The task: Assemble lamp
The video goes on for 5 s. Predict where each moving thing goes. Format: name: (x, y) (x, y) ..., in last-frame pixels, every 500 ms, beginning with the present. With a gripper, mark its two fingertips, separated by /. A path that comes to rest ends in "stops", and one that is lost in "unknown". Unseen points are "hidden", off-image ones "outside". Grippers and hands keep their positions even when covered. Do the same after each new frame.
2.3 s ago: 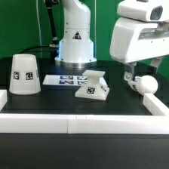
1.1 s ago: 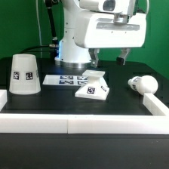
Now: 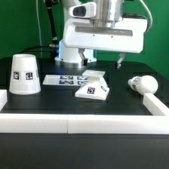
white lamp base: (93, 87) (93, 87) (93, 87) (94, 87) (95, 87) (102, 91) (114, 97) (128, 104) (137, 108) (141, 110) (141, 110)
gripper: (87, 65)/(114, 68) (85, 67)/(110, 68) (83, 72)/(108, 73) (83, 77)/(107, 78) (86, 77)/(105, 77) (91, 79)/(111, 80) (104, 87)/(125, 87) (121, 93)/(143, 92) (131, 100)/(155, 99) (130, 100)/(156, 99) (124, 91)/(154, 90)

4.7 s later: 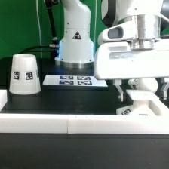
gripper: (127, 100)/(159, 99) (122, 81)/(152, 80) (140, 69)/(166, 67) (136, 73)/(158, 71) (139, 74)/(159, 73) (136, 73)/(156, 71) (139, 74)/(158, 71) (137, 75)/(157, 71) (135, 74)/(155, 71) (134, 79)/(153, 77) (133, 83)/(153, 80)

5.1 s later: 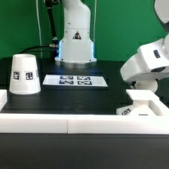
white lamp bulb: (144, 85) (143, 84) (138, 79) (132, 73) (129, 70) (128, 68) (126, 60) (126, 56) (125, 55) (131, 53) (141, 53)
gripper: (133, 84)/(152, 81) (133, 88)/(152, 86) (133, 88)/(149, 86) (124, 80)/(141, 76) (119, 74)/(137, 69) (115, 66)/(134, 62) (115, 62)/(135, 59) (115, 60)/(135, 59) (114, 54)/(135, 54) (124, 47)/(145, 48) (127, 48)/(148, 51)

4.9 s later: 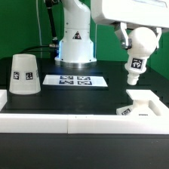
white lamp bulb: (140, 52) (143, 56) (146, 61) (148, 65) (146, 67) (144, 70) stops
gripper: (129, 48)/(150, 50) (133, 54)/(154, 56) (135, 56)/(156, 57) (137, 61)/(158, 62) (136, 66)/(156, 67) (134, 65)/(155, 67) (132, 64)/(156, 67) (134, 52)/(159, 56) (135, 59)/(159, 59) (136, 62)/(160, 60) (133, 64)/(157, 62)

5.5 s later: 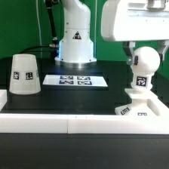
white lamp bulb: (144, 71) (143, 71) (143, 71) (144, 72) (145, 72) (147, 73) (145, 73) stops
gripper: (135, 64)/(155, 62) (132, 61)/(159, 61) (129, 62)/(157, 63) (129, 62)/(155, 64) (138, 62)/(150, 65) (145, 62)/(150, 67) (142, 61)/(158, 65) (136, 62)/(165, 63) (131, 65)/(166, 63) (130, 66)/(162, 62) (138, 69)/(159, 64)

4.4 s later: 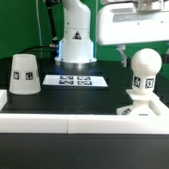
gripper: (130, 65)/(163, 63) (136, 67)/(160, 63) (143, 70)/(156, 65) (142, 70)/(151, 65) (136, 69)/(153, 66) (130, 67)/(157, 67) (128, 67)/(157, 68) (128, 66)/(155, 69) (132, 66)/(153, 71) (138, 65)/(147, 73) (141, 65)/(145, 74)

